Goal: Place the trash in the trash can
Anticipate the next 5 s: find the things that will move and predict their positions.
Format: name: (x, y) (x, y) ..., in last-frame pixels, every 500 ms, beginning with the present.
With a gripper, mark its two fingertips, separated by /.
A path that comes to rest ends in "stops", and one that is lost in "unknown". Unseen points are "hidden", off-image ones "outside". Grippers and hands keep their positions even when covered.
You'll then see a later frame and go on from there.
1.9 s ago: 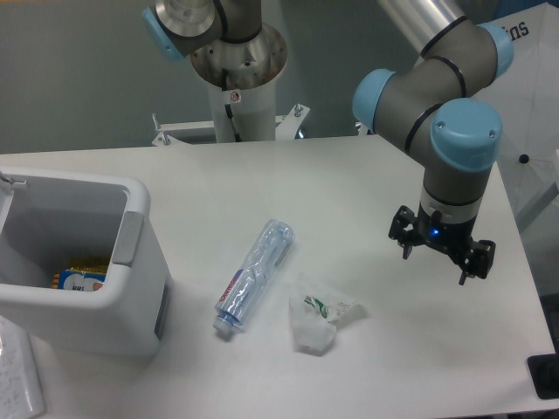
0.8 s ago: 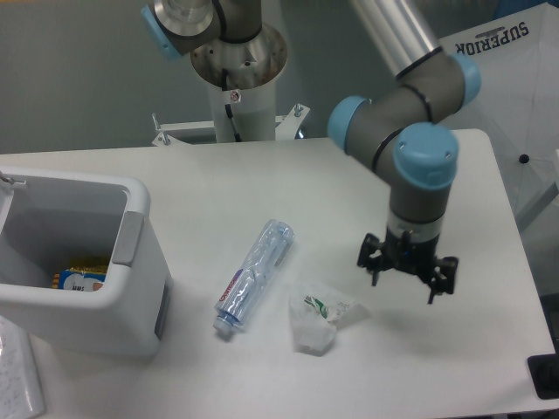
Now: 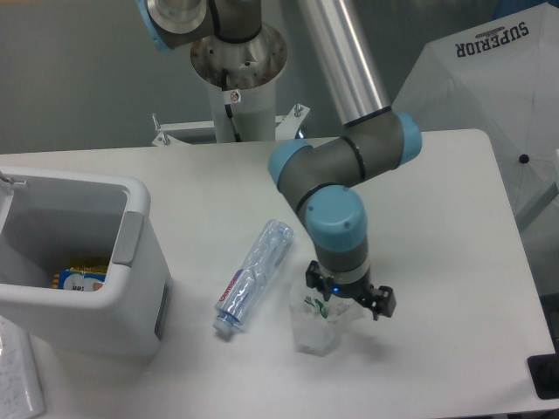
crumpled white plastic wrapper: (320, 318) (320, 318) (314, 325) (312, 327) (299, 327) (252, 299) (133, 251) (42, 227) (61, 267) (85, 275) (87, 276)
gripper: (376, 315)/(330, 298) (356, 327)/(313, 309) (329, 317)/(328, 317) (331, 315)/(331, 315) (316, 319)/(316, 319) (273, 296)/(270, 295) (165, 233)/(159, 230) (69, 234)/(43, 216) (96, 242)/(36, 198) (176, 254)/(109, 217) (309, 294)/(246, 269)

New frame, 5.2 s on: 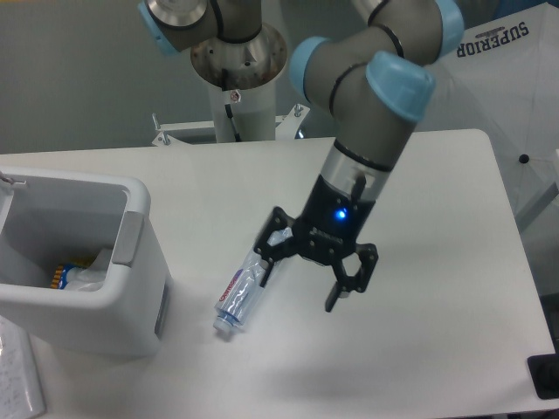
clear plastic water bottle: (254, 277) (254, 277) (254, 277) (254, 277) (255, 278) (256, 279) (256, 280) (258, 280) (262, 279) (279, 282) (290, 290)
gripper: (321, 308)/(262, 284) (336, 310)/(281, 292) (305, 305)/(257, 283) (273, 317)/(229, 294) (263, 335)/(219, 313) (252, 340)/(209, 317) (244, 337)/(208, 320) (233, 327)/(229, 325) (236, 328)/(236, 328) (262, 332)/(262, 332) (275, 340)/(275, 340)

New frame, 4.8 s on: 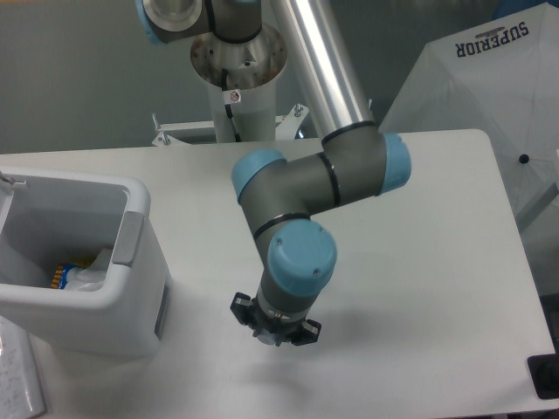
clear plastic water bottle: (286, 286) (294, 294) (260, 292) (174, 239) (93, 196) (46, 190) (38, 213) (54, 234) (84, 268) (91, 276) (91, 276)
gripper: (269, 336)/(269, 336) (279, 344)/(279, 344) (237, 326)/(237, 326) (132, 244)/(132, 244) (10, 159)/(10, 159) outside outside outside (21, 232)/outside (231, 258)/(168, 202) (370, 300)/(303, 270)

